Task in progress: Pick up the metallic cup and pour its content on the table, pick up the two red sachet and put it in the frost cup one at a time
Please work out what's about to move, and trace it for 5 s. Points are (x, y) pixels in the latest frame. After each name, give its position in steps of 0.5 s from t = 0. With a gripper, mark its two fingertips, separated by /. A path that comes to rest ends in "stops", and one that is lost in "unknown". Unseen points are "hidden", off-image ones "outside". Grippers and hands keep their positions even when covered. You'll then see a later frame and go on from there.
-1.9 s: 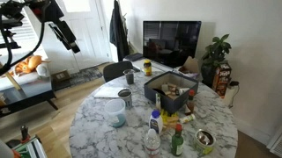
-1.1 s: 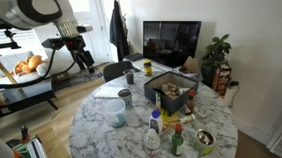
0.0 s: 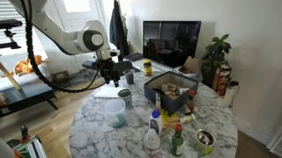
metallic cup: (125, 98) (125, 98) (125, 98) (125, 98) (127, 99) (129, 96) (130, 86) (131, 77) (131, 68) (132, 53) (132, 45)
gripper: (118, 87)/(109, 84) (125, 90)/(117, 86) (130, 96)/(122, 92) (128, 100)/(125, 98) (129, 99)/(128, 98) (129, 87)/(129, 87) (127, 76)/(127, 76) (129, 69)/(129, 69) (126, 60)/(126, 60) (125, 45)/(125, 46) (121, 39)/(122, 39)

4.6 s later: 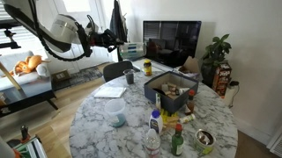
metallic cup: (133, 50) (131, 44) (130, 38) (130, 40) (131, 48) (132, 57) (129, 67) (126, 73) (123, 80) (121, 87) (122, 90)
gripper: (124, 43)/(124, 43) (121, 38)/(121, 39) (119, 33)/(119, 33) (119, 32)/(119, 33) (123, 42)/(123, 43) (127, 51)/(127, 51) (127, 61)/(126, 62) (127, 64)/(126, 64) (125, 75)/(124, 75) (122, 83)/(122, 83) (126, 85)/(125, 85)

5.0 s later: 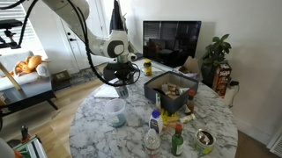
gripper: (126, 85)/(125, 85) (127, 91)/(126, 91) (129, 92)/(127, 92) (133, 84)/(124, 83) (127, 76)/(116, 77) (126, 77)/(114, 79) (119, 86)/(107, 89) (119, 90)/(108, 93) (120, 94)/(109, 96) (123, 95)/(113, 98) (122, 98)/(118, 99)

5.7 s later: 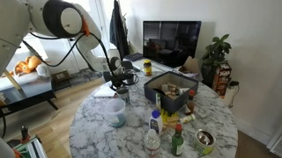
red sachet: (116, 96) (116, 85) (121, 82) (119, 90) (116, 100) (116, 119) stops
gripper: (120, 95)/(120, 95) (119, 84)/(119, 84) (124, 82)/(124, 82) (127, 94)/(126, 94) (120, 102)/(120, 102) (120, 101)/(112, 102) (115, 96)/(100, 98) (108, 98)/(93, 100) (108, 104)/(93, 105) (111, 107)/(98, 108) (117, 110)/(104, 111)

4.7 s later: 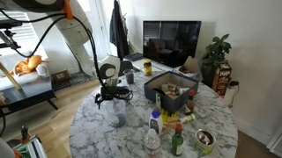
red sachet: (112, 106) (112, 106) (112, 106) (112, 105) (111, 102) (111, 99) (111, 95) (116, 94) (118, 109) (118, 122) (118, 122)
gripper: (113, 108)/(100, 109) (119, 110)/(107, 111) (119, 111)/(112, 111) (119, 111)/(116, 111) (117, 109)/(117, 110) (113, 102)/(112, 102) (112, 92)/(111, 92) (118, 94)/(118, 94) (123, 94)/(113, 95) (125, 90)/(109, 90) (118, 83)/(102, 82)

